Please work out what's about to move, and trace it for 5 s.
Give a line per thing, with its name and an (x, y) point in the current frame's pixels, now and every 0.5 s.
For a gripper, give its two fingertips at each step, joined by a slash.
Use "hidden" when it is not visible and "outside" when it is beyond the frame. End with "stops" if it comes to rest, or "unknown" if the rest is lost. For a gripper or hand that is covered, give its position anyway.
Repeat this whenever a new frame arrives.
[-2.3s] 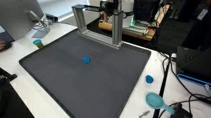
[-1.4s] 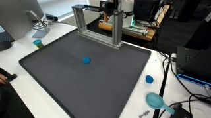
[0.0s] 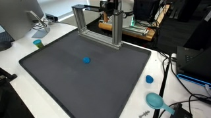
gripper: outside/(108, 1) (97, 3)/(107, 5) (98, 2)/(108, 4) (98, 2)/(108, 4) (99, 2)/(109, 4) (102, 3)/(110, 5) (102, 3)/(108, 5) (102, 4)/(109, 5) (102, 4)/(108, 5) stops

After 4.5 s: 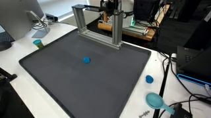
wooden roller with black grip block: (105, 20) (106, 20) (105, 20) (107, 23) (102, 26) (94, 30) (86, 34) (83, 35) (85, 39) (87, 44) (88, 45)
gripper: (102, 4)/(109, 5) (103, 5)/(109, 6) (102, 5)/(108, 6) (102, 3)/(109, 4) (99, 13)/(105, 16) (96, 16)/(102, 19) (85, 16)/(89, 19) (78, 16)/(82, 18) (81, 22)/(84, 24) (85, 29)/(88, 33) (85, 28)/(88, 32)

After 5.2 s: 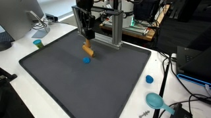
wooden roller with black grip block: (88, 45) (84, 46) (83, 48) (83, 50) (83, 51) (83, 52) stops
gripper: (85, 30)/(89, 33) (79, 31)/(83, 34) (78, 36)/(81, 39) (78, 38)/(81, 41) (78, 39)/(81, 42) (78, 40)/(81, 43) (77, 40)/(80, 44) stops

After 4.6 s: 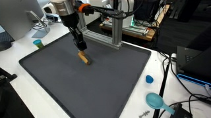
wooden roller with black grip block: (82, 53) (83, 53) (84, 53) (84, 53) (88, 52) (86, 52) (82, 54) (80, 55) (78, 55) (75, 54) (71, 52)
blue play dough lump: hidden hidden hidden (86, 60) (90, 56) (88, 58) (85, 63) (83, 64) (82, 63) (78, 62) (73, 60)
gripper: (77, 41)/(81, 45) (77, 41)/(81, 45) (77, 42)/(81, 45) (77, 42)/(81, 45) (80, 42)/(84, 45) (79, 42)/(83, 45) (76, 42)/(80, 45) (73, 42)/(77, 45) (72, 42)/(75, 46) (70, 42)/(71, 46) (65, 38)/(66, 42)

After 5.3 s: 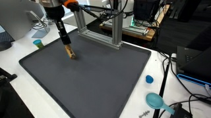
wooden roller with black grip block: (69, 48) (77, 54) (77, 58) (73, 60) (70, 59) (73, 55) (75, 50) (75, 45) (75, 39) (75, 42) (66, 39)
blue play dough lump: (70, 55) (80, 63) (82, 66) (79, 66) (75, 64) (77, 64) stops
gripper: (63, 34)/(65, 39) (70, 41)/(74, 44) (70, 43)/(73, 45) (67, 47)/(69, 50) (65, 45)/(67, 50) (68, 42)/(71, 46) (68, 36)/(72, 39) (68, 28)/(75, 31) (68, 27)/(76, 28) (68, 32)/(76, 32) (59, 27)/(68, 27)

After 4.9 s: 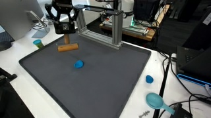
wooden roller with black grip block: (67, 40) (62, 38) (67, 44) (72, 50) (74, 53) (74, 54) (73, 55) (73, 55) (74, 56) stops
gripper: (60, 28)/(69, 28) (54, 24)/(64, 23) (66, 34)/(74, 31) (64, 38)/(72, 35) (68, 44)/(75, 40) (66, 44)/(73, 40) (66, 45)/(73, 42) (66, 46)/(73, 43) (67, 48)/(74, 45) stops

